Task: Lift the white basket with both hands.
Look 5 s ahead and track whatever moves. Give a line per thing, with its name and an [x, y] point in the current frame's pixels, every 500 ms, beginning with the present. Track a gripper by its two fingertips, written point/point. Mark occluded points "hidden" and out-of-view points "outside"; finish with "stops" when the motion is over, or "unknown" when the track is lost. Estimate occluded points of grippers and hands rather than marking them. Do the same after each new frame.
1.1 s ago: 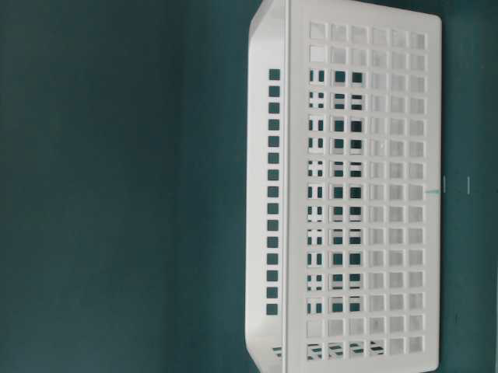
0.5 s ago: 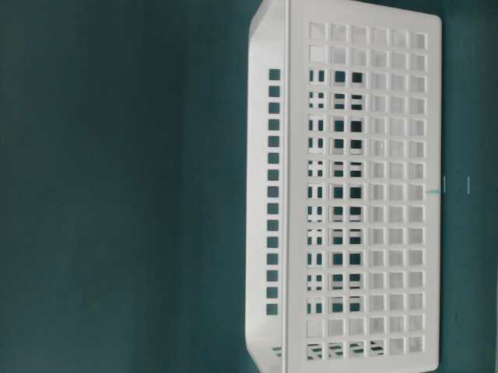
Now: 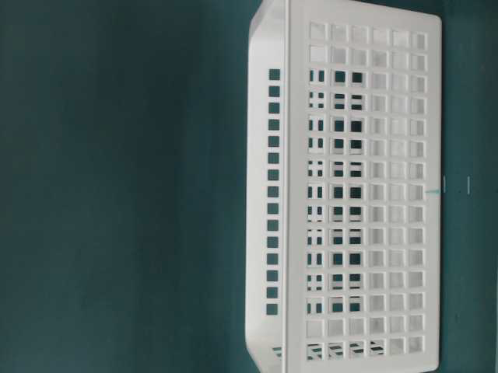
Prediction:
left gripper: outside outside outside [187, 358]/[188, 364] [206, 345]/[206, 351] [247, 336]/[248, 341] [295, 338]/[295, 343] [317, 332]/[318, 337] [324, 338]/[323, 348] [329, 348]/[324, 364] [328, 354]/[321, 371]
right gripper: outside outside outside [230, 17]/[230, 12] [241, 37]/[241, 33] [276, 55]/[276, 51] [323, 62]/[323, 58] [337, 63]/[337, 59] [341, 53]/[340, 39] [344, 40]/[343, 14] [341, 32]/[340, 1]

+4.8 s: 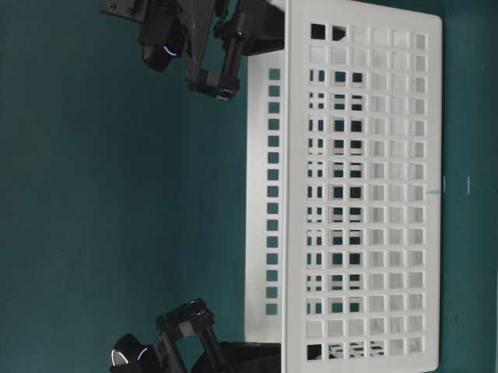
white plastic basket: [344, 189] [335, 188] [327, 187] [343, 188] [367, 189] [387, 191] [394, 192] [401, 193] [405, 193] stops
left gripper: [331, 353]/[325, 371] [321, 357]/[315, 371] [310, 361]/[304, 371] outside outside outside outside outside outside outside [398, 364]/[404, 371]
right gripper: [345, 34]/[344, 2] [334, 28]/[332, 1] [322, 22]/[320, 0] outside outside outside outside outside outside outside [409, 15]/[408, 9]

